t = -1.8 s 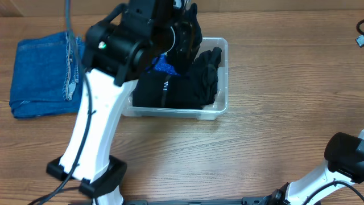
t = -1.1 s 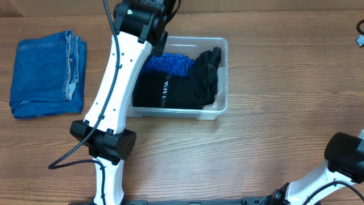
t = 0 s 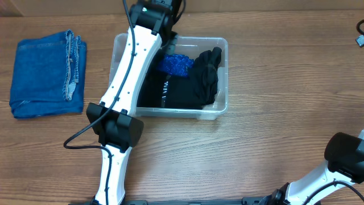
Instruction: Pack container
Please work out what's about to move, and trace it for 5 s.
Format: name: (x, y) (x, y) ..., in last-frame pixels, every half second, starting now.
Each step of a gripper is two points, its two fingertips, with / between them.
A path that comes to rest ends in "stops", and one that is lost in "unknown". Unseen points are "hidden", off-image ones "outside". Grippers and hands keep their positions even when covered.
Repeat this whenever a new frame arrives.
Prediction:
folded black garment with band: (148, 60) (154, 62) (159, 64) stops
folded blue jeans: (48, 75) (48, 75) (48, 75) (48, 75) (48, 75) (48, 75) (48, 75) (48, 75) (48, 75) (49, 77) (66, 58)
robot's left gripper: (159, 45)/(166, 47) (183, 47)/(186, 48) (156, 65)/(156, 65) (151, 62)/(153, 62) (115, 42)/(134, 41) (68, 57)/(90, 53) (66, 77)/(90, 75) (63, 70)/(88, 70) (69, 76)/(86, 76) (73, 77)/(74, 77) (67, 49)/(69, 49)

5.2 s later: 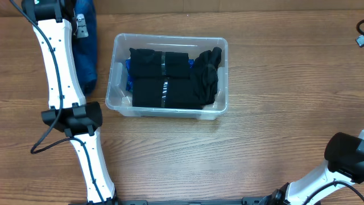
folded blue jeans: (77, 44) (83, 20) (169, 27) (179, 29) (178, 31) (178, 44) (179, 60) (179, 65) (174, 62) (170, 48) (171, 33)
robot's left gripper: (70, 36)/(72, 36) outside (166, 8)/(168, 10) (163, 19)/(164, 21) (165, 20)/(166, 22) (167, 28)/(167, 29) (179, 62)/(180, 64) (182, 64)/(183, 66) (178, 62)/(179, 63) (158, 43)/(159, 45) (155, 19)/(156, 21)

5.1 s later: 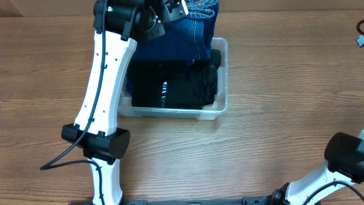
folded blue jeans: (172, 31) (174, 44) (173, 36) (169, 44) (171, 56) (172, 71) (170, 79) stops
robot's left gripper: (155, 16)/(155, 18) (162, 32)/(162, 34) (155, 22)/(156, 24) (155, 34)/(156, 36) (163, 49)/(163, 52) (170, 69)/(171, 72) (169, 92)/(175, 100) (173, 71)/(183, 81) (171, 95)/(171, 95) (159, 97)/(159, 97) (159, 96)/(159, 96)

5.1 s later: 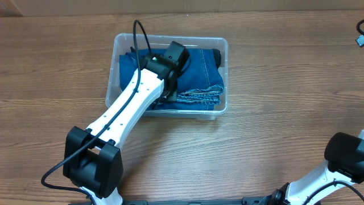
robot's left gripper: (157, 97)/(157, 97) (153, 98)/(153, 98) (141, 55)/(162, 57) (153, 60)/(187, 64) (101, 40)/(146, 59) (106, 109)/(140, 121) (93, 125)/(120, 119) (90, 126)/(118, 119) stops
robot's right gripper: (363, 49)/outside (363, 49)/outside (363, 49)/outside (363, 49)/outside (363, 49)/outside (363, 49)/outside (363, 49)/outside (363, 49)/outside (362, 49)/outside (276, 31)/(312, 46) (271, 57)/(305, 58)

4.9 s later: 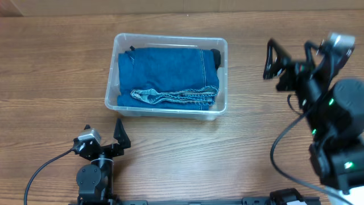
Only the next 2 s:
robot's right gripper: (271, 46)/(307, 48) (267, 107)/(295, 109) (263, 114)/(290, 116) stops

